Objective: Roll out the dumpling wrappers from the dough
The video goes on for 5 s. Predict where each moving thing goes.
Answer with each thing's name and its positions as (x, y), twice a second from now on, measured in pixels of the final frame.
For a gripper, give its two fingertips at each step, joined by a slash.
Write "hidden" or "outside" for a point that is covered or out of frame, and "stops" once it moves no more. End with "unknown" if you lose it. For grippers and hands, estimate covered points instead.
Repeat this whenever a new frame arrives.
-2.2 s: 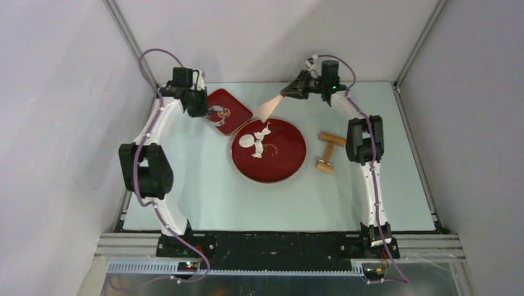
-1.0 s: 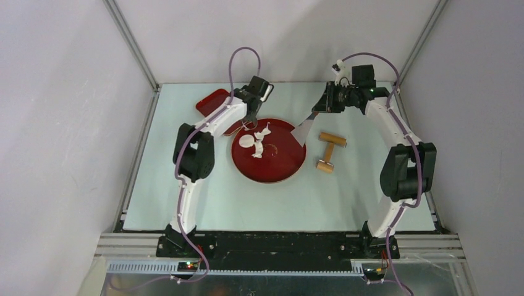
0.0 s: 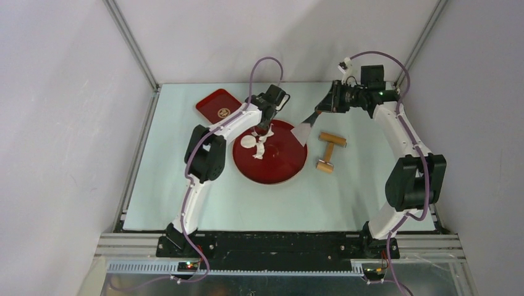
metal ring cutter: (261, 130) (268, 132) (275, 135) (274, 132) (275, 134) (278, 137) (282, 142) (281, 142) (276, 141) (273, 146) (276, 147)
round white dough wrapper: (248, 141) (252, 143) (256, 145) (256, 145) stops
white dough scrap strip: (262, 142) (265, 145) (269, 148) (270, 149) (270, 149) (271, 149) stops
left gripper: (260, 128)/(263, 128) (264, 130)/(267, 129) (268, 131)/(271, 131) (265, 128)/(269, 128) (266, 130)/(269, 130) (269, 135)/(272, 134) (273, 140)/(276, 138) (272, 141)/(276, 139) (267, 141)/(270, 139) (264, 146)/(267, 144) (267, 147)/(270, 146)

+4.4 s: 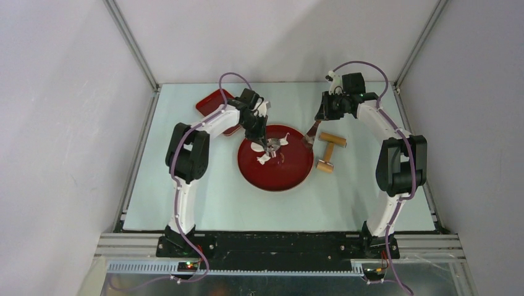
metal ring cutter: (273, 146) (275, 147) (279, 148) (290, 143) (296, 139) (275, 141) (254, 143) (233, 144) (222, 153) stops
metal scraper with red handle: (314, 129) (314, 129) (315, 129) (319, 128) (321, 127) (311, 128) (300, 128) (290, 129) (287, 130) (288, 133) (287, 135)
white dough scrap strip: (273, 150) (274, 150) (276, 151) (281, 153) stops
left gripper: (264, 146)/(267, 144) (266, 147)/(270, 146) (270, 148)/(273, 147) (282, 143)/(285, 141) (288, 139)/(291, 137) (267, 140)/(270, 138) (246, 140)/(249, 139) (225, 140)/(229, 140) (207, 146)/(224, 150) (213, 136)/(235, 143) (231, 150)/(244, 152)
right gripper: (315, 119)/(321, 121) (315, 119)/(321, 121) (316, 118)/(322, 121) (322, 114)/(327, 117) (325, 112)/(330, 115) (315, 113)/(320, 117) (305, 115)/(309, 119) (295, 117)/(299, 121) (292, 118)/(296, 122) (293, 124)/(296, 128) (293, 125)/(296, 130)

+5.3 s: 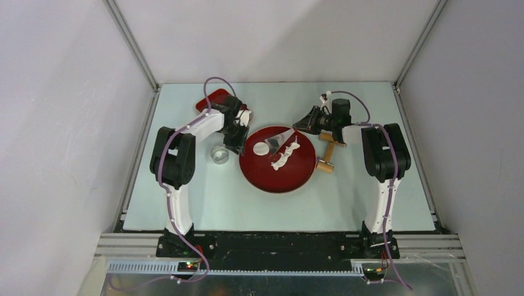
metal scraper with red handle: (287, 135) (287, 135) (287, 135) (280, 141) (274, 146) (270, 148) (272, 148) (278, 145) (278, 143) (271, 147) (269, 147)
round white dough wrapper: (261, 149) (262, 149) (261, 149) (257, 152) (253, 154) (251, 156) (253, 157) (256, 154) (255, 153) (252, 157) (250, 156)
left gripper: (235, 153)/(244, 155) (240, 156)/(243, 155) (240, 156)/(243, 155) (240, 156)/(243, 155) (240, 156)/(243, 155) (240, 156)/(244, 155) (234, 150)/(247, 149) (217, 125)/(239, 125) (211, 113)/(230, 113) (217, 124)/(231, 124) (222, 131)/(235, 132)
right gripper: (292, 126)/(296, 130) (293, 127)/(296, 131) (292, 128)/(295, 132) (287, 133)/(290, 138) (282, 137)/(285, 142) (277, 140)/(281, 144) (279, 140)/(282, 144) (285, 136)/(288, 140) (285, 134)/(288, 139) (277, 138)/(280, 143) (274, 138)/(277, 143)

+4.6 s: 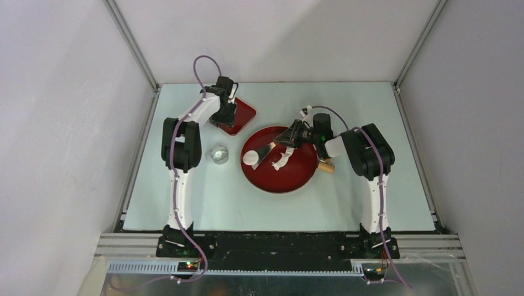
rectangular red tray: (228, 112) (230, 116) (233, 121) (232, 122) (232, 122) (234, 121) stops
metal scraper with red handle: (269, 148) (269, 146) (269, 144) (273, 127) (267, 109) (264, 107) (288, 115) (328, 130) (354, 144) (354, 154) (353, 163)
round white dough wrapper: (251, 158) (249, 156) (248, 154) (253, 135) (248, 116) (245, 122) (248, 124) stops
left gripper: (219, 127)/(232, 128) (223, 133)/(237, 134) (227, 139)/(241, 140) (210, 120)/(229, 120) (205, 118)/(225, 118) (202, 114)/(224, 115) (200, 120)/(221, 119) (201, 134)/(216, 131) (202, 143)/(213, 139) stops
right gripper: (274, 139)/(278, 144) (274, 137)/(277, 142) (273, 136)/(277, 141) (279, 119)/(282, 124) (273, 99)/(277, 104) (268, 97)/(272, 101) (291, 104)/(295, 108) (330, 119)/(334, 122) (357, 132)/(363, 135) (359, 142)/(368, 145) (361, 153)/(374, 154)

